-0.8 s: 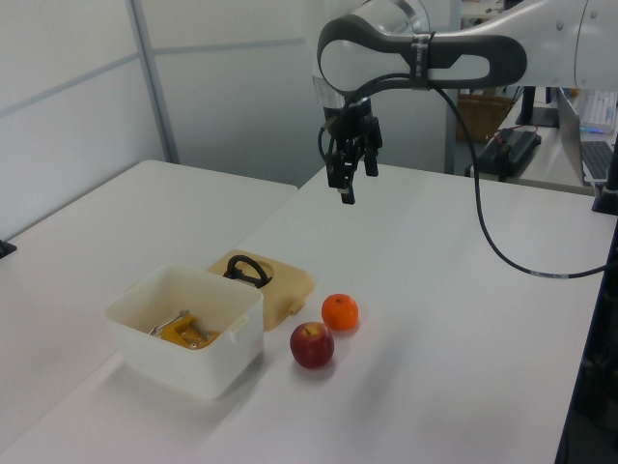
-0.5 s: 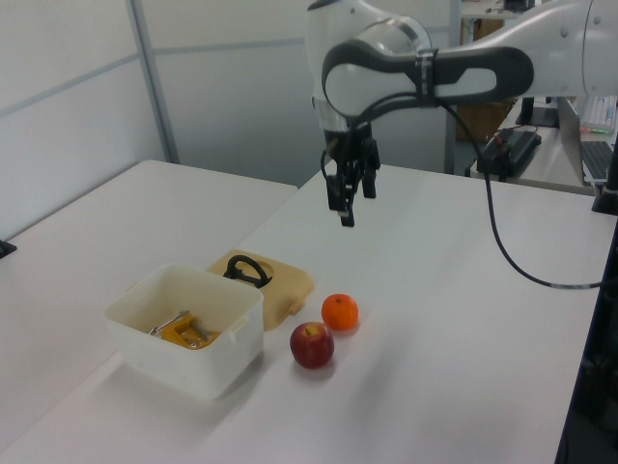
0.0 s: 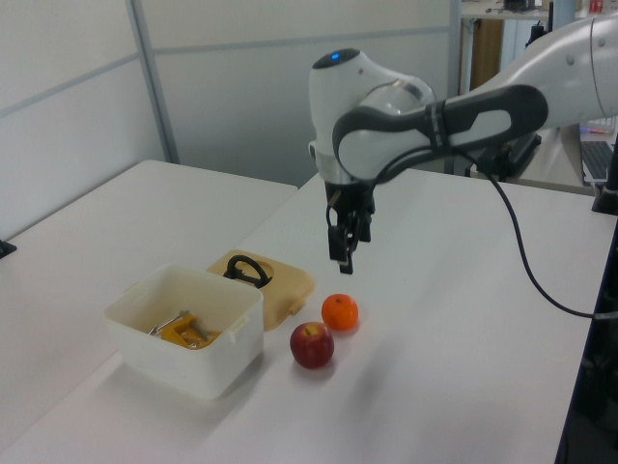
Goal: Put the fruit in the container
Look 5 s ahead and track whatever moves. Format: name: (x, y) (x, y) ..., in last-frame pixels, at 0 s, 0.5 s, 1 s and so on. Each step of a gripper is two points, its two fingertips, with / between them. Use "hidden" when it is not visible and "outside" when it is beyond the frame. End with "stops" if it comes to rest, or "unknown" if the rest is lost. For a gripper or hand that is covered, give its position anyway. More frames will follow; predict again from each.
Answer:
red apple: (312, 345) (311, 346) (310, 347) (305, 346) (289, 318) (255, 280) (229, 309) (224, 328) stops
gripper: (364, 242)/(348, 271) (335, 291)/(322, 323) (321, 325)/(309, 359) (318, 331)/(310, 360) (303, 301)/(292, 328) (273, 260)/(258, 284) (248, 272)/(228, 296) (292, 271)/(271, 301) (347, 263)/(328, 293) (355, 302)/(339, 334) (349, 301)/(337, 328)

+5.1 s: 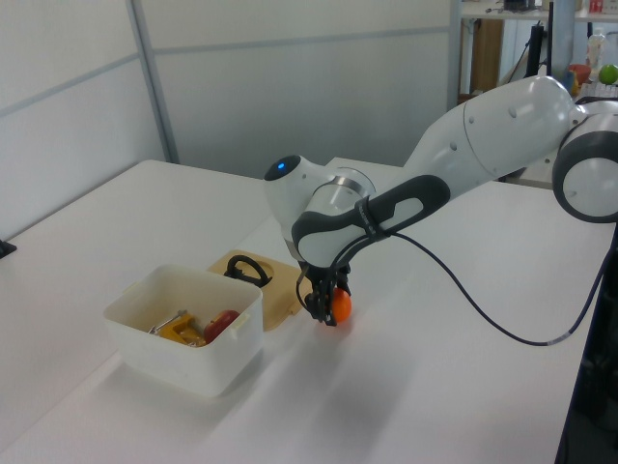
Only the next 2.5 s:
orange: (333, 304) (288, 261) (236, 271) (238, 290) (239, 301) (239, 301)
gripper: (346, 297)/(333, 323) (304, 257)/(285, 279) (250, 266)/(223, 287) (275, 259)/(248, 288) (340, 225)/(322, 254) (353, 222)/(333, 246)

